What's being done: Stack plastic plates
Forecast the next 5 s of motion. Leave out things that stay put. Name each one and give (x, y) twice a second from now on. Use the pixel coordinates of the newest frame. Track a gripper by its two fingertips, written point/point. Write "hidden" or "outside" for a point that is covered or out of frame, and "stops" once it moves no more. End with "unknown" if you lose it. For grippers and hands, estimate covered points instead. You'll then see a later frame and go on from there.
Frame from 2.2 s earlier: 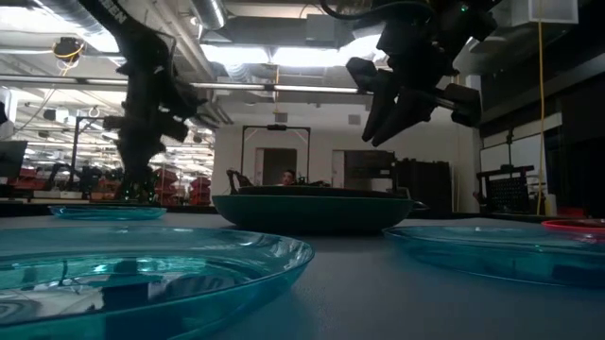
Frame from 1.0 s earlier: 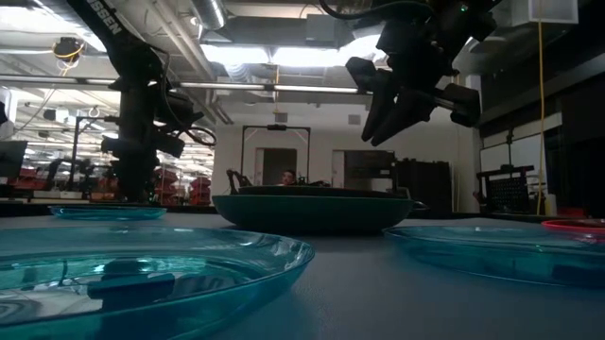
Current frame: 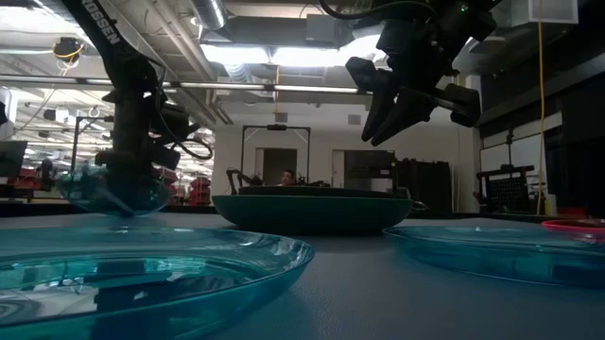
translucent blue plastic plate: (113, 191) (111, 198) (111, 203) (122, 214) (139, 204) (156, 176) (215, 142) (292, 107) (317, 133) (313, 175) (307, 181)
robot's left gripper: (128, 215)/(126, 215) (129, 214)/(127, 214) (128, 213)/(128, 213) (135, 210)/(135, 210) (166, 194)/(166, 194) (182, 165)/(182, 165) (207, 138)/(207, 138) (266, 120)/(266, 120) (275, 138)/(275, 138) (272, 169)/(272, 169) (268, 176)/(268, 176)
robot's right gripper: (371, 143)/(365, 140) (371, 143)/(365, 140) (371, 143)/(365, 140) (371, 143)/(365, 140) (371, 143)/(365, 140) (378, 133)/(371, 130) (401, 102)/(395, 100) (403, 91)/(397, 88) stops

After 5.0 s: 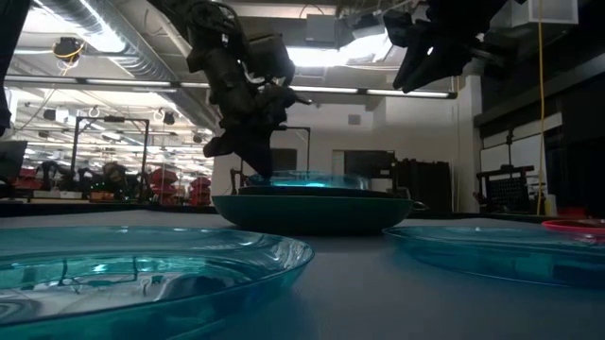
robot's left gripper: (268, 176)/(268, 176) (269, 176)/(269, 176) (269, 176)/(270, 175) (265, 178)/(273, 173) (269, 158)/(275, 152) (271, 117)/(275, 109) (271, 108)/(274, 101) (271, 105)/(273, 97) stops
robot's right gripper: (401, 90)/(395, 87) (401, 90)/(395, 87) (401, 90)/(395, 87) (402, 90)/(396, 87) (404, 85)/(398, 84) (417, 72)/(400, 77) (480, 74)/(448, 83) (493, 128)/(463, 136) (480, 155)/(455, 160) (481, 214)/(457, 217) (500, 243)/(475, 247)

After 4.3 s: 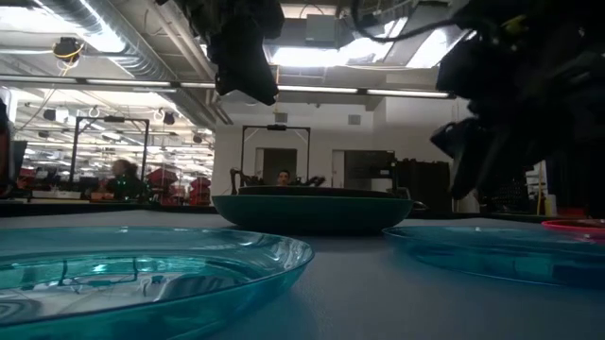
translucent blue plastic plate: (520, 253) (523, 247) (526, 242) (529, 236) (470, 190) (415, 155) (381, 162) (347, 170) (326, 175) (322, 180) (320, 182)
robot's right gripper: (477, 192)/(453, 196) (493, 232)/(468, 235) (495, 245)/(477, 248) (486, 242)/(485, 242) (436, 184)/(436, 184) (357, 109)/(357, 109) (336, 131)/(336, 131) (335, 141)/(335, 141) (332, 165)/(332, 165) stops

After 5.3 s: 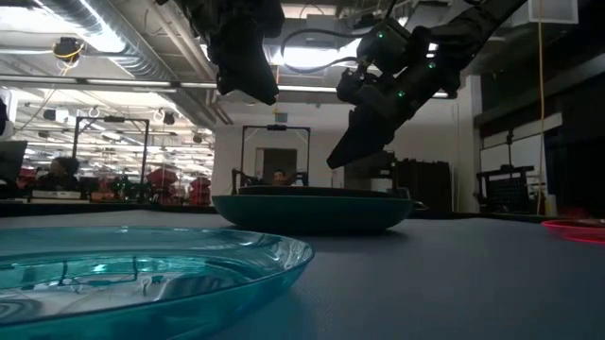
translucent blue plastic plate: (118, 281) (118, 281) (118, 281) (118, 281) (118, 281) (118, 281) (117, 282) (115, 282) (113, 283) (126, 280) (164, 271)
robot's left gripper: (273, 103)/(275, 96) (271, 95)/(271, 87) (259, 78)/(257, 66) (234, 57)/(234, 39) (206, 60)/(210, 41) (159, 154)/(163, 142) (126, 221)/(127, 216) (126, 228)/(127, 224) (125, 259)/(126, 258) (125, 258)/(126, 258) (128, 255)/(128, 255)
robot's right gripper: (330, 162)/(331, 165) (330, 163)/(331, 165) (331, 163)/(332, 166) (331, 163)/(332, 166) (330, 163)/(331, 166) (330, 162)/(331, 165) (330, 162)/(331, 165) (330, 162)/(331, 165) (330, 162)/(331, 165) (330, 162)/(331, 165) (330, 138)/(330, 141)

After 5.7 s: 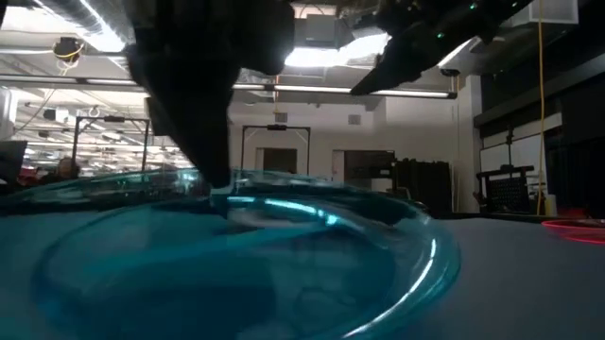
translucent blue plastic plate: (216, 259) (286, 224) (356, 190) (355, 182) (337, 179) (317, 192) hidden hidden hidden hidden hidden
robot's left gripper: (220, 187)/(220, 187) (272, 178)/(272, 178) (323, 169)/(323, 169) (332, 163)/(332, 163) (305, 177)/(305, 177) (287, 189)/(287, 189) (288, 190)/(288, 190) (287, 190)/(288, 190) (285, 192)/(291, 189) (285, 192)/(291, 189) (294, 149)/(299, 144)
robot's right gripper: (354, 91)/(352, 93) (377, 70)/(374, 73) (385, 78)/(381, 81) (394, 87)/(389, 90) stops

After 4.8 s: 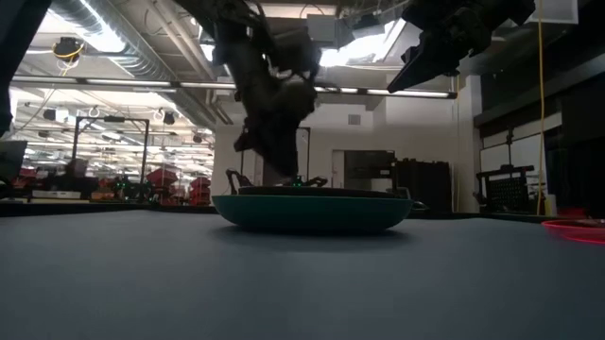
translucent pink plastic plate: (591, 230) (591, 230) (591, 230) (591, 230) (591, 230) (591, 230) (591, 230) (590, 231) (589, 231) (574, 225) (552, 214)
robot's left gripper: (288, 177)/(294, 173) (291, 106)/(296, 101) (280, 58)/(283, 52) (277, 55)/(280, 49) (278, 55)/(280, 49) (278, 55)/(280, 49) (278, 55)/(280, 49) (278, 55)/(280, 49) (278, 55)/(280, 49) (277, 55)/(280, 50) (251, 30)/(252, 23)
robot's right gripper: (394, 87)/(389, 90) (393, 87)/(389, 90) (430, 115)/(421, 116) (503, 159)/(486, 159) (531, 185)/(511, 185) (553, 218)/(531, 219) (559, 231)/(537, 233) (554, 233)/(540, 234) (545, 234)/(544, 234) (526, 224)/(526, 224) (463, 180)/(463, 180)

